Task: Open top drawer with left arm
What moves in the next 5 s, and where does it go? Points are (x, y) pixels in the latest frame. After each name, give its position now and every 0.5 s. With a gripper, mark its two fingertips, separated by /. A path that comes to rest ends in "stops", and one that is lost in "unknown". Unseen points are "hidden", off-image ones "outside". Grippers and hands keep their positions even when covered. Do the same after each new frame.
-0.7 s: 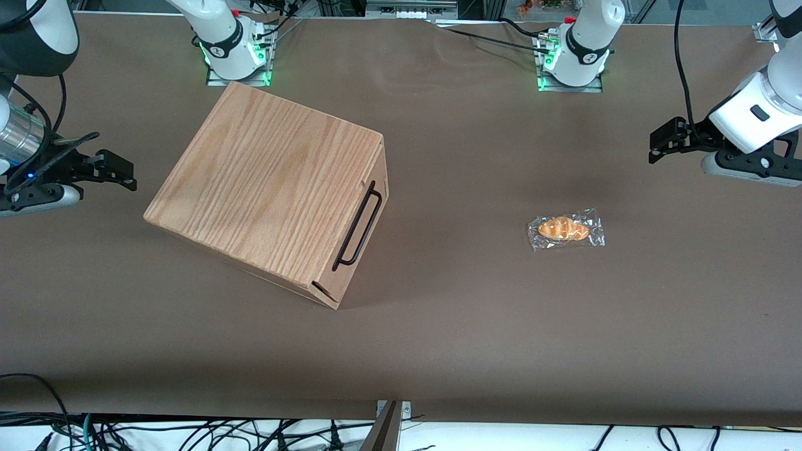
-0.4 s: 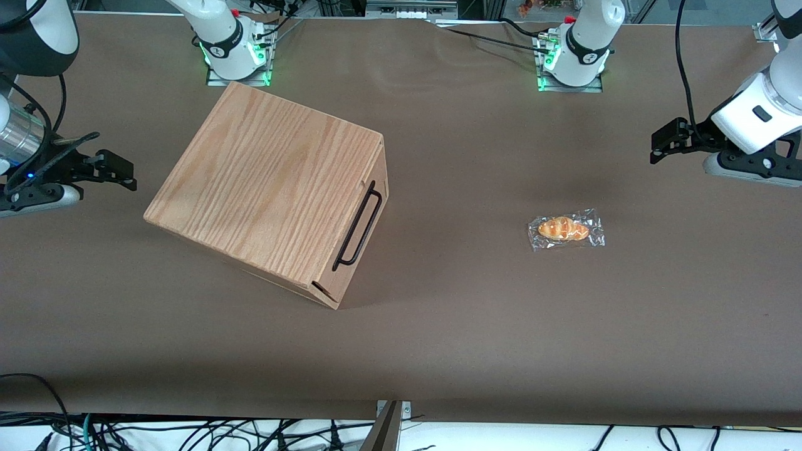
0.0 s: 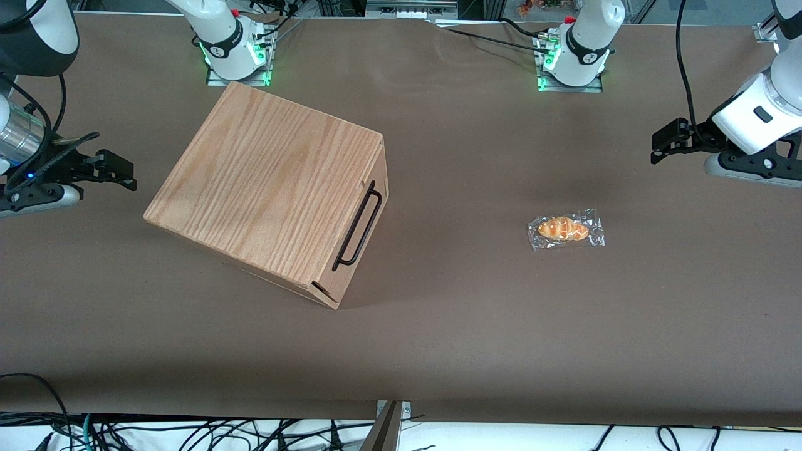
wooden top drawer with black handle: (283, 195) (283, 195) (283, 195) (283, 195) (283, 195) (283, 195) (283, 195) (283, 195) (283, 195) (295, 200) (320, 210)
gripper: (654, 159)/(705, 167) (651, 161)/(702, 169) (651, 161)/(702, 169) (628, 158)/(675, 168) (524, 177)/(565, 196) (433, 208)/(473, 224) (381, 221)/(419, 238) (364, 225)/(400, 242) (363, 225)/(398, 242) (372, 232)/(407, 249) (398, 245)/(434, 261)

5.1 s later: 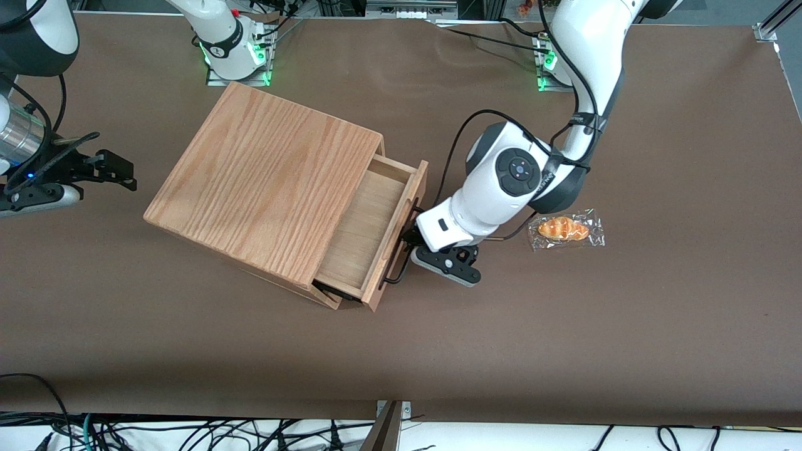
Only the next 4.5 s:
wooden top drawer with black handle: (328, 213) (343, 217) (358, 223) stops
gripper: (407, 248)/(443, 265) (419, 253)/(455, 270) (437, 259)/(472, 276) (438, 256)/(474, 272) (443, 247)/(479, 262) (516, 228)/(555, 242) (588, 182)/(637, 194) (658, 177)/(710, 185) (661, 155)/(712, 161) (661, 153)/(711, 160)

